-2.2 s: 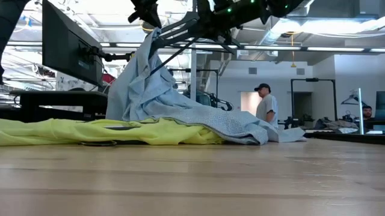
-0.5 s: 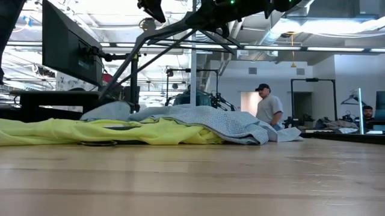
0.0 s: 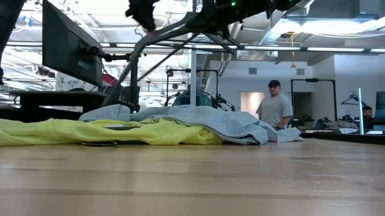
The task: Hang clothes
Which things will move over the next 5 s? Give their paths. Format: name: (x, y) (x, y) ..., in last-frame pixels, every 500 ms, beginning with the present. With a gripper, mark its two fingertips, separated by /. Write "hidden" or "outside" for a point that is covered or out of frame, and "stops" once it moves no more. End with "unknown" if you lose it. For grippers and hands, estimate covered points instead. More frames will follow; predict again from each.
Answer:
light blue button-up shirt: (203, 121) (203, 122) (190, 121) (177, 120) (177, 121) (177, 121) (177, 121) (177, 121) (175, 117) (170, 108) (170, 107)
black clothes hanger: (162, 44) (175, 62) (178, 89) (179, 113) (179, 115) (179, 116) (179, 116) (179, 116) (180, 115) (183, 115) (183, 115)
robot's left gripper: (150, 32)/(153, 31) (162, 37)/(166, 34) (165, 39)/(168, 36) (166, 34)/(169, 31) (136, 51)/(141, 50) (92, 97)/(98, 99) (81, 122)/(86, 124) (79, 133)/(80, 133) (116, 89)/(116, 89) (147, 61)/(147, 61) (152, 59)/(152, 59)
robot's right gripper: (189, 27)/(191, 30) (227, 36)/(227, 39) (257, 92)/(259, 95) (275, 22)/(274, 28) (243, 34)/(244, 40) (226, 58)/(230, 68) (223, 65)/(227, 74) (224, 66)/(229, 75) (224, 48)/(228, 57) (200, 34)/(204, 44) (169, 42)/(176, 53)

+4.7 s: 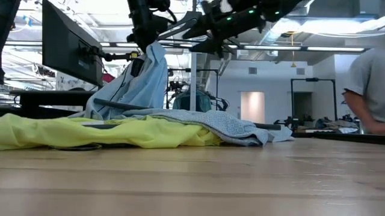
light blue button-up shirt: (170, 107) (170, 107) (170, 106) (173, 103) (176, 101) (182, 105) (188, 108) (192, 110) (194, 109) (196, 108) (197, 107)
black clothes hanger: (183, 115) (183, 115) (183, 115) (187, 114) (190, 113) (190, 113) (190, 113) (190, 113) (192, 113) stops
robot's left gripper: (151, 59)/(151, 59) (152, 59)/(152, 59) (151, 59)/(151, 59) (146, 57)/(146, 57) (162, 49)/(162, 48) (152, 45)/(156, 42) (150, 80)/(153, 76) (152, 97)/(157, 93) (155, 107)/(160, 105) (153, 93)/(153, 93) (149, 71)/(150, 70)
robot's right gripper: (184, 39)/(189, 50) (159, 42)/(167, 55) (145, 42)/(153, 56) (160, 56)/(160, 56) (197, 49)/(197, 49) (206, 59)/(206, 59) (208, 61)/(208, 61) (208, 61)/(208, 61) (208, 60)/(208, 60) (211, 60)/(211, 60) (214, 51)/(214, 51)

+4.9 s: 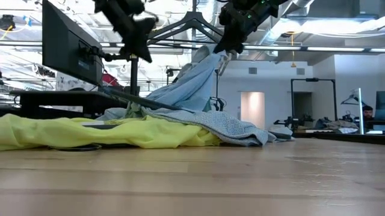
light blue button-up shirt: (197, 107) (197, 107) (197, 106) (177, 93) (170, 94) (169, 95) stops
black clothes hanger: (194, 113) (194, 113) (194, 113) (194, 113) (194, 114) (194, 115) (195, 114) (200, 112) (225, 83) (263, 36) (253, 26)
robot's left gripper: (150, 63)/(151, 62) (155, 102)/(158, 98) (165, 110)/(166, 107) (150, 47)/(150, 47) (151, 37)/(151, 37) (151, 39)/(151, 39) (149, 38)/(149, 38) (149, 38)/(149, 38) (149, 37)/(149, 37) (150, 38)/(150, 38) (154, 37)/(154, 37)
robot's right gripper: (215, 52)/(215, 52) (212, 49)/(212, 49) (212, 50)/(212, 50) (218, 47)/(218, 47) (225, 57)/(226, 61) (239, 86)/(243, 94) (233, 125)/(237, 133) (219, 105)/(219, 118) (246, 94)/(246, 96) (286, 31)/(286, 32) outside

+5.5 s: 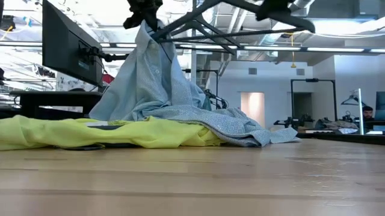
light blue button-up shirt: (171, 98) (169, 91) (171, 82) (173, 73) (172, 72) (162, 82) (163, 81) (160, 79) (152, 72) stops
black clothes hanger: (232, 20) (196, 32) (171, 35) (169, 25) (172, 23) (165, 27) (169, 18) (169, 14) (167, 8) (172, 5) (172, 6)
robot's left gripper: (158, 34)/(158, 34) (173, 22)/(173, 22) (181, 14)/(181, 14) outside outside outside (140, 4)/(141, 2) (140, 5)/(141, 4) (152, 1)/outside outside outside
robot's right gripper: (256, 19)/(257, 21) (216, 36)/(217, 37) (186, 43)/(186, 45) (184, 26)/(185, 28) (186, 28)/(187, 30) (186, 27)/(187, 28) (193, 18)/(193, 20) (195, 12)/(195, 13) (193, 6)/(193, 7) (212, 20)/(212, 23) (232, 19)/(232, 23)

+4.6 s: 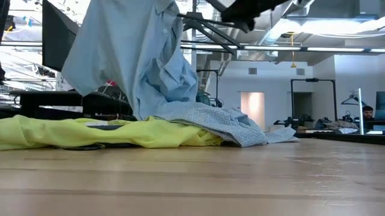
light blue button-up shirt: (152, 70) (155, 71) (158, 72) (160, 71) (166, 71) (170, 72) (168, 70) (168, 69) (169, 69) (168, 71) (174, 71)
black clothes hanger: (173, 4) (172, 6) (171, 8) (170, 5) (176, 4) (181, 5) (178, 5) (175, 7) (171, 11) (165, 23) (170, 21)
robot's left gripper: outside outside (159, 3)/(159, 2) outside outside outside outside outside (156, 2)/(156, 2) (155, 16)/(155, 16) (168, 22)/(168, 22)
robot's right gripper: (222, 21)/(223, 24) (227, 17)/(229, 23) outside/(232, 3) (251, 21)/(255, 28) (215, 34)/(220, 45) (186, 47)/(197, 54) (213, 61)/(214, 61) (232, 53)/(233, 53) (237, 50)/(237, 50) (232, 26)/(232, 26) outside

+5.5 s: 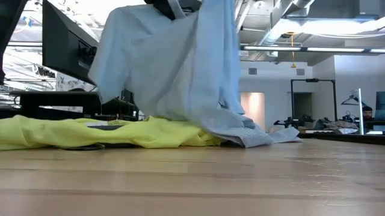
light blue button-up shirt: (180, 71) (187, 73) (189, 69) (196, 68) (196, 68) (183, 73) (189, 96) (191, 115) (183, 112) (188, 117) (191, 120)
black clothes hanger: (174, 20) (181, 19) (190, 12) (189, 8) (183, 7) (173, 10) (179, 54) (168, 95) (165, 91) (163, 100) (161, 107)
robot's left gripper: (172, 21)/(173, 21) (179, 16)/(180, 15) (178, 3)/(178, 2) outside outside (181, 6)/(182, 4) (190, 58)/(190, 57) (159, 108)/(162, 107) (154, 100)/(156, 97) (131, 99)/(131, 95) (145, 75)/(145, 72)
robot's right gripper: outside (241, 25)/(241, 26) outside outside/(238, 3) (240, 6)/(239, 11) outside (283, 0)/(279, 9) (276, 5)/(272, 14) (252, 31)/(250, 39) (243, 40)/(242, 48) (231, 61)/(232, 68)

